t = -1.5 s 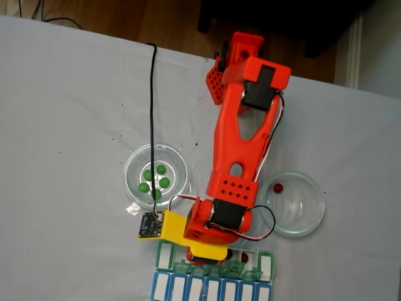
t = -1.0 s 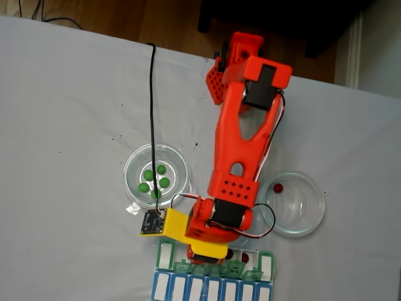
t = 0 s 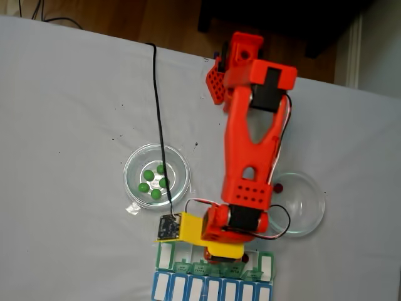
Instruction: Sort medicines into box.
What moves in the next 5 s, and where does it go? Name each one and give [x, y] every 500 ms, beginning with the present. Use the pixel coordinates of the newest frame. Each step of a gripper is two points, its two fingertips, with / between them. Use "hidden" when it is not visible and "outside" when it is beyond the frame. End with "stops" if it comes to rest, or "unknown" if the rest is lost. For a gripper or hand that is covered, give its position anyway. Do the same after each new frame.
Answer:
robot gripper: [212, 255]/[212, 246] [207, 251]/[208, 243] [203, 248]/[204, 240] [200, 249]/[201, 241] [199, 255]/[200, 246] [198, 262]/[200, 252] [200, 264]/[202, 250] [200, 264]/[202, 249] [220, 253]/[220, 238] [245, 239]/[244, 225] [269, 225]/[267, 212]

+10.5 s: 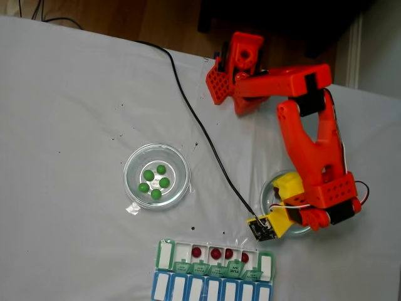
robot gripper: [281, 195]/[278, 186] [279, 204]/[277, 195] [271, 214]/[270, 205] [234, 224]/[235, 216] [204, 237]/[205, 228] [182, 248]/[184, 239] [181, 250]/[182, 242] [179, 252]/[181, 244] [179, 255]/[181, 246] [179, 255]/[182, 244] [176, 248]/[178, 235]

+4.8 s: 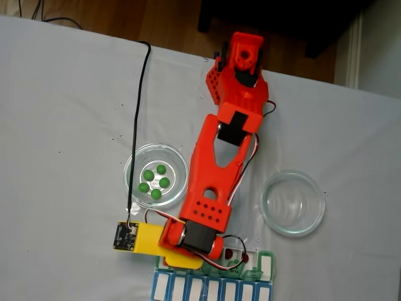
robot gripper: [179, 255]/[182, 242] [171, 238]/[173, 225] [163, 221]/[163, 208] [161, 203]/[159, 190] [161, 188]/[158, 175] [164, 185]/[160, 173] [166, 187]/[161, 176] [164, 189]/[159, 177] stops

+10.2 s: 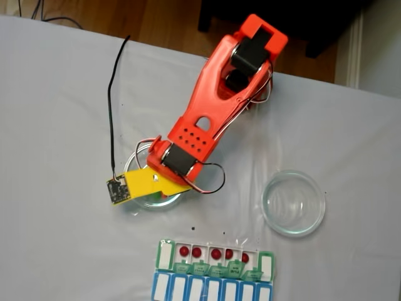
robot gripper: [165, 193]/[162, 184] [192, 208]/[190, 199] [240, 235]/[239, 227] [257, 252]/[256, 243] [251, 265]/[250, 256] [250, 266]/[249, 257] [250, 268]/[249, 254] [250, 267]/[249, 250] [240, 255]/[239, 239] [230, 244]/[229, 227] [222, 235]/[221, 218]

